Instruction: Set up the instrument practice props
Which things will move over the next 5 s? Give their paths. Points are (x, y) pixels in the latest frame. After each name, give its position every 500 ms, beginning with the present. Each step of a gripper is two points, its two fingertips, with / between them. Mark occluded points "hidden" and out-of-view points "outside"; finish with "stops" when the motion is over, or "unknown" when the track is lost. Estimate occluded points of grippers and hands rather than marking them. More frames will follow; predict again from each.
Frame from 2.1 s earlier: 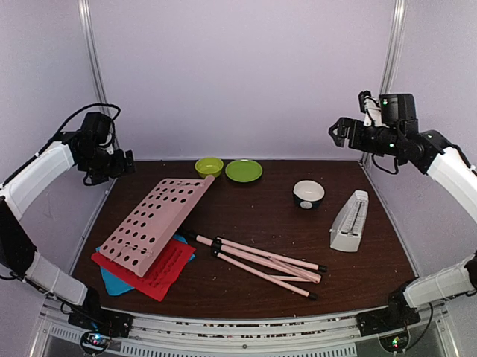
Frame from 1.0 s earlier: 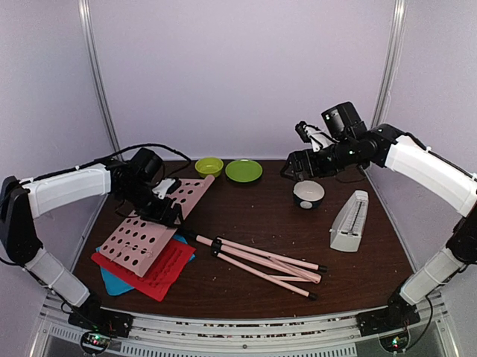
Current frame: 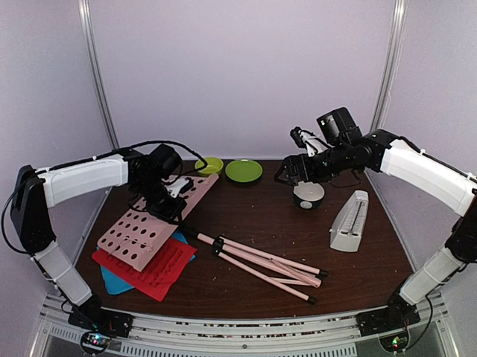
pink music stand: (195, 235) (191, 198) (198, 169) (220, 165) (235, 161) (241, 158) (248, 154) (248, 152) (255, 140) (282, 108) (284, 99)
robot's left gripper: (180, 223)/(180, 223) (182, 188)/(182, 188) (182, 162)/(182, 163) (204, 158)/(204, 158) (216, 156)/(216, 156) (224, 151)/(224, 151) (225, 147)/(225, 147) (225, 129)/(226, 141) (176, 52)/(197, 86) (161, 114)/(186, 138) (212, 169)/(230, 195)
robot's right gripper: (276, 179)/(300, 177) (295, 168)/(314, 174) (293, 158)/(307, 168) (275, 158)/(279, 172) (256, 144)/(245, 162) (247, 146)/(234, 159) (244, 141)/(236, 148) (240, 138)/(235, 142) (245, 126)/(243, 130) (278, 84)/(278, 88) (281, 68)/(279, 72)

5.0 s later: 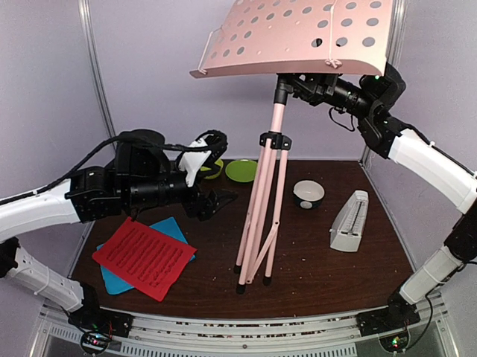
pink music stand: (284, 98) (288, 91) (286, 88) (285, 89) (284, 94) (277, 102) (267, 122) (267, 118) (267, 112) stops
robot's left gripper: (219, 169)/(236, 195) (247, 164)/(260, 186) (256, 175)/(259, 182) (249, 175)/(251, 182) (234, 178)/(235, 186) (228, 168)/(231, 197) (194, 163)/(209, 198) (191, 166)/(209, 198) (191, 165)/(209, 198) (186, 159)/(209, 188) (213, 165)/(231, 188)
robot's right gripper: (282, 64)/(280, 68) (287, 49)/(283, 52) (285, 44)/(280, 48) (283, 45)/(278, 48) (285, 34)/(280, 38) (273, 50)/(271, 54) (268, 73)/(269, 76) (268, 71)/(270, 74) (270, 62)/(272, 64) (264, 77)/(267, 77) (261, 89)/(265, 87)

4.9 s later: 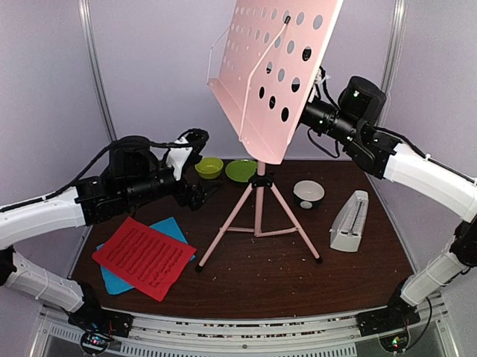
pink music stand: (268, 109) (269, 109) (269, 109) (267, 105) (271, 105) (273, 108) (273, 108) (273, 108) (278, 110) (303, 117) (303, 117)
robot's left gripper: (201, 159)/(222, 184) (240, 172)/(254, 190) (259, 165)/(268, 176) (258, 176)/(264, 184) (251, 192)/(258, 200) (251, 195)/(258, 203) (234, 188)/(245, 204) (224, 203)/(233, 216) (225, 220)/(230, 230) (238, 238)/(242, 250) (240, 194)/(246, 211)
robot's right gripper: (261, 89)/(265, 87) (263, 89)/(267, 87) (263, 89)/(267, 87) (263, 82)/(267, 81) (266, 84)/(270, 83) (280, 97)/(291, 93) (300, 143)/(316, 140) (301, 208)/(316, 203) (304, 216)/(315, 212) (306, 217)/(316, 214) (316, 221)/(330, 215)

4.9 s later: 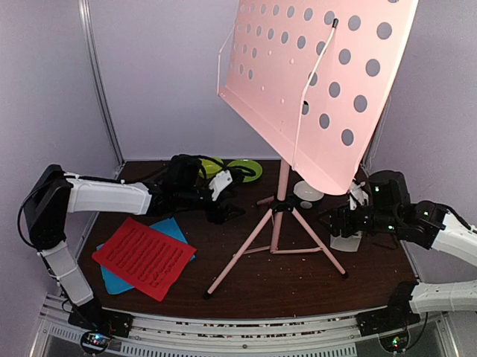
pink music stand: (303, 117) (303, 117) (304, 116) (300, 114) (287, 110) (273, 104) (267, 99) (265, 95) (267, 92) (270, 90) (271, 89)
white and dark bowl: (309, 194) (309, 194) (309, 194) (309, 194) (309, 194) (309, 194) hidden hidden hidden (306, 179) hidden
robot's left gripper: (237, 196)/(244, 213) (260, 189)/(264, 207) (270, 189)/(272, 204) (273, 194)/(273, 199) (250, 194)/(251, 199) (240, 189)/(241, 193) (234, 187)/(236, 191) (233, 186)/(235, 190) (232, 185)/(235, 188) (235, 182)/(243, 194) (214, 172)/(234, 194)
robot's right gripper: (316, 219)/(329, 213) (317, 240)/(331, 235) (314, 244)/(327, 240) (312, 237)/(323, 234) (300, 228)/(310, 225) (290, 214)/(302, 211) (287, 201)/(299, 197) (284, 196)/(296, 192) (284, 189)/(296, 185) (286, 184)/(300, 180) (289, 168)/(308, 164)

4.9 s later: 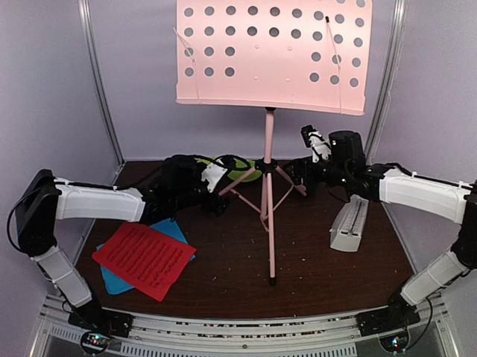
red sheet music: (144, 258) (144, 258) (144, 258) (144, 258) (144, 258) (147, 262) (151, 267) (158, 263) (165, 258) (182, 254) (193, 278)
robot's left gripper: (217, 173)/(237, 196) (181, 179)/(207, 189) (137, 204)/(159, 200) (113, 214)/(130, 205) (123, 220)/(132, 215) (129, 223)/(132, 221) (136, 227)/(136, 227) (152, 216)/(152, 216) (162, 203)/(162, 203) (181, 199)/(181, 199) (197, 197)/(197, 197)
robot's right gripper: (285, 167)/(304, 163) (311, 180)/(332, 176) (306, 213)/(324, 208) (301, 216)/(319, 211) (290, 209)/(308, 205) (283, 203)/(302, 199) (283, 203)/(301, 198) (282, 202)/(300, 197) (277, 202)/(294, 197) (260, 215)/(276, 206) (217, 221)/(237, 208)

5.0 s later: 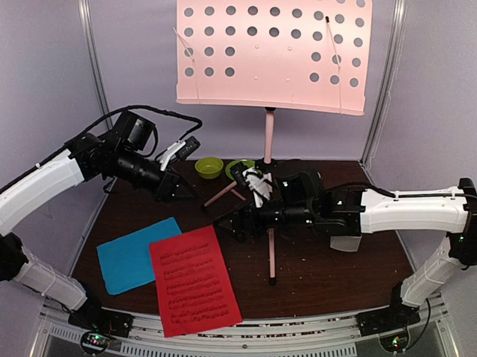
red sheet music: (194, 281) (193, 293) (193, 297) (193, 297) (193, 297) (192, 297) (193, 280) (201, 276) (212, 272) (217, 268) (234, 227)
robot's left gripper: (198, 197)/(198, 197) (174, 232)/(184, 237) (183, 234)/(192, 235) (193, 235)/(200, 236) (197, 242)/(204, 243) (203, 250)/(207, 251) (201, 233)/(201, 233) (208, 228)/(208, 228) (220, 225)/(220, 225) (223, 216)/(223, 216) (203, 172)/(208, 189)
robot's right gripper: (215, 223)/(235, 209) (220, 237)/(238, 222) (212, 282)/(219, 271) (209, 293)/(213, 286) (216, 298)/(219, 293) (216, 296)/(220, 291) (221, 284)/(231, 272) (227, 256)/(247, 237) (231, 254)/(243, 241) (228, 249)/(230, 246) (244, 222)/(244, 221)

